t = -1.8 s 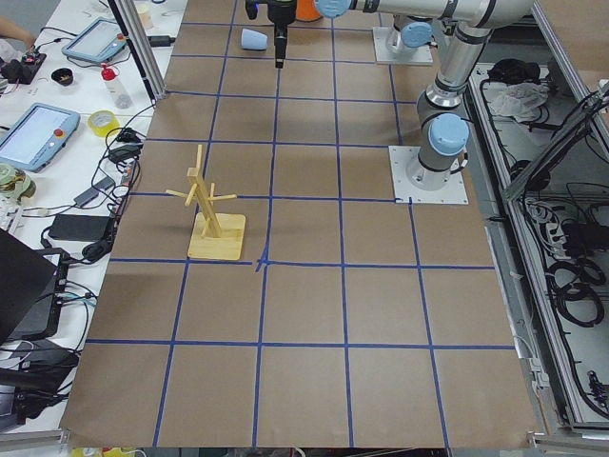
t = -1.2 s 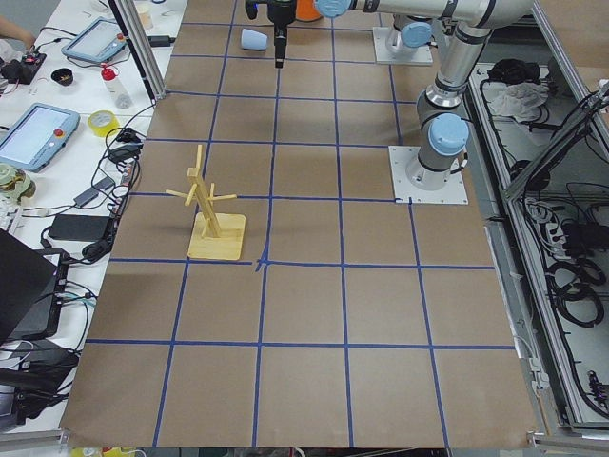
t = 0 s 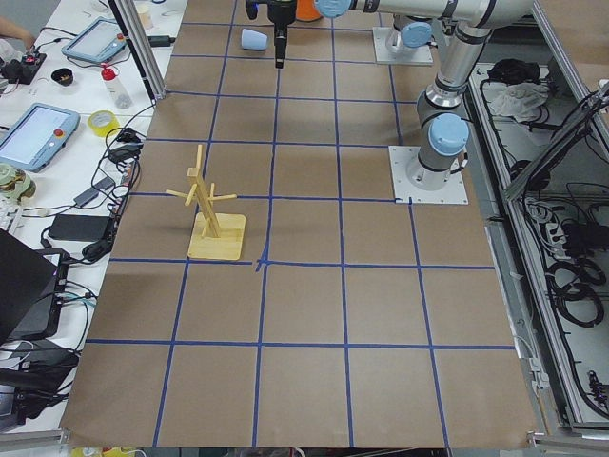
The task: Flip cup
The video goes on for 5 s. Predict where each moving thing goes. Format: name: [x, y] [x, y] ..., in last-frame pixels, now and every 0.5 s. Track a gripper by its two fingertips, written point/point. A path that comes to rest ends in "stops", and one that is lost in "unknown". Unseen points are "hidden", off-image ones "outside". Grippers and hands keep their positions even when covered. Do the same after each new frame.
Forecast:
light blue cup: [254, 40] [254, 40] [254, 40] [254, 40] [254, 41] [253, 41] [249, 37] [249, 51] [253, 76] [257, 99] [263, 104]
left gripper: outside outside outside outside outside [247, 48]/[248, 38] [245, 45]/[246, 35] [245, 56]/[251, 48] [245, 76]/[260, 73] [245, 94]/[269, 96] [252, 100]/[275, 101]

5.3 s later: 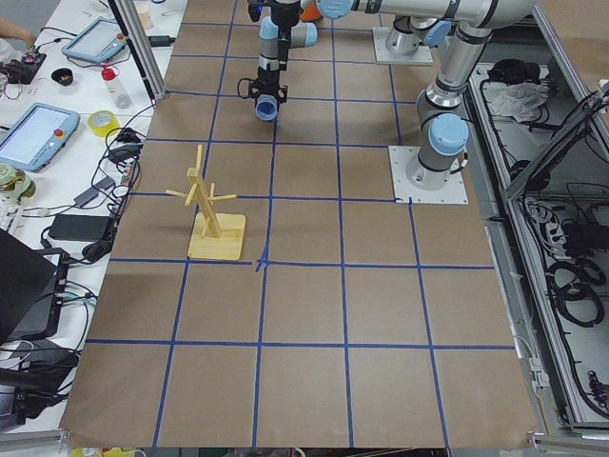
light blue cup: [266, 108] [266, 108] [266, 108] [265, 109] [265, 109] [265, 109] [265, 109] [265, 109] [265, 109] [262, 111] [257, 116]
left gripper: [255, 103]/[279, 104] [253, 77]/[273, 77] [251, 50]/[268, 50] [250, 37]/[265, 36] outside outside outside outside outside outside outside
right gripper: [283, 70]/[284, 66] [282, 73]/[283, 68] [281, 76]/[282, 71] [275, 89]/[276, 84] [263, 112]/[265, 107] [262, 116]/[263, 110] [263, 115]/[264, 109] [264, 115]/[265, 109] [264, 114]/[265, 110] [260, 115]/[261, 111] [255, 116]/[256, 112]

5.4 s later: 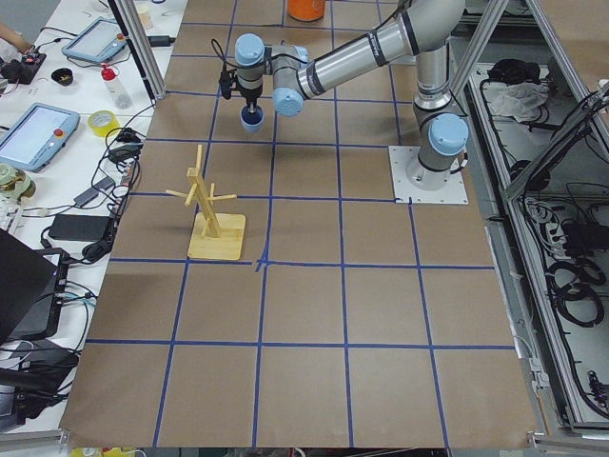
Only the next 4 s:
light blue cup: [252, 119] [236, 132] [224, 144] [223, 152] stops
right gripper: [251, 117]/[252, 112] [235, 129]/[237, 123] [224, 139]/[226, 134] [224, 144]/[226, 139] [230, 134]/[231, 128] [237, 124]/[236, 117] [246, 111]/[244, 104] [270, 84]/[270, 79] [283, 70]/[284, 66]

